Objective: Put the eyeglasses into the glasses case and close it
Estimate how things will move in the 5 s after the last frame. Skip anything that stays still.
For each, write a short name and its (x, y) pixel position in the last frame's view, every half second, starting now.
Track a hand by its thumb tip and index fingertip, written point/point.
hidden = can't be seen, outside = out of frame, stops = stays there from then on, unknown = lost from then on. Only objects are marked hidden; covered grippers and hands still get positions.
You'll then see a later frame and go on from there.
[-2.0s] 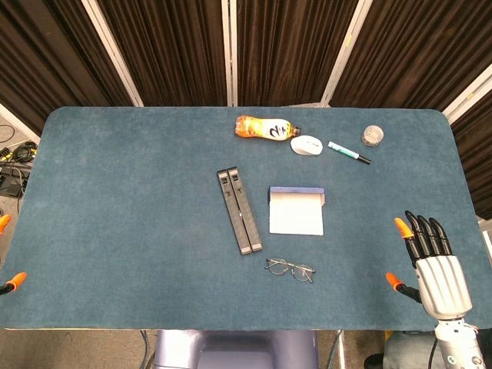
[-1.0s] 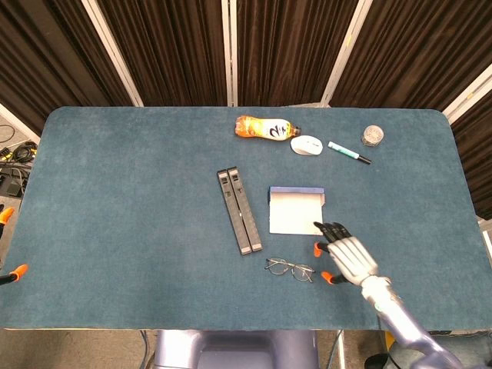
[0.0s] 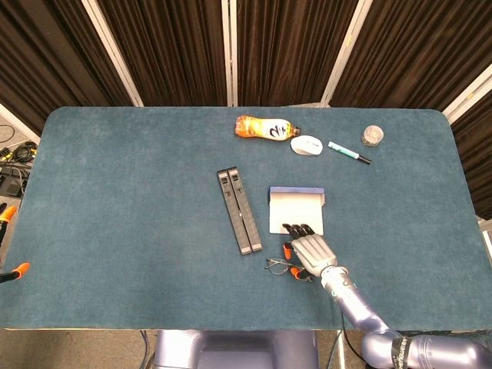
wire-frame eyeglasses: (291, 270) (291, 270) (291, 270) (289, 271) (290, 273) (288, 249) (294, 214) (294, 207) (297, 204) stops
right robot hand: (292, 269)/(288, 258) (291, 270)/(289, 261) (290, 269)/(290, 264) (288, 270)/(289, 267) (288, 268)/(289, 266) (286, 246)/(287, 244) (294, 214)/(295, 211) (294, 205)/(295, 203) (294, 201)/(294, 194) (295, 207)/(288, 171) (296, 203)/(288, 162)

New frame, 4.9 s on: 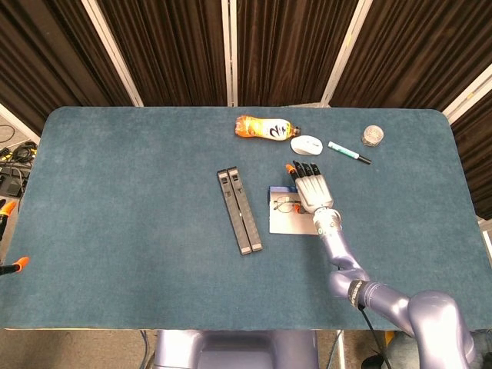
wire-frame eyeglasses: (298, 204) (299, 198) (298, 197) (298, 197) (298, 197) (298, 197) (298, 196) (297, 195) (297, 193) (296, 190) (297, 206)
blue glasses case: (297, 211) (297, 211) (296, 209) (296, 209) (296, 209) (296, 209) (296, 208) (296, 207) (295, 204) (294, 197) (298, 210)
right robot hand: (296, 205)/(287, 165) (298, 194)/(294, 154) (296, 202)/(288, 159) (302, 226)/(290, 191) (301, 236)/(291, 208) (300, 235)/(290, 210) (299, 234)/(290, 208) (298, 232)/(290, 208) (298, 228)/(291, 208) (294, 217)/(290, 205) (305, 223)/(302, 214)

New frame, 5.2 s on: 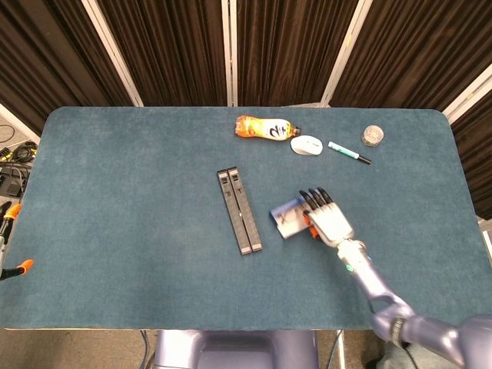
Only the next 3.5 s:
wire-frame eyeglasses: (298, 211) (310, 230) hidden hidden hidden hidden hidden hidden
blue glasses case: (299, 214) (308, 232) (308, 236) (307, 236) (307, 237) (307, 237) (306, 236) (305, 234)
right robot hand: (309, 225)/(306, 218) (321, 237)/(315, 229) (316, 240)/(308, 229) (314, 241)/(301, 220) (316, 242)/(293, 206) (318, 248)/(289, 211) (314, 246)/(291, 219) (314, 244)/(291, 218)

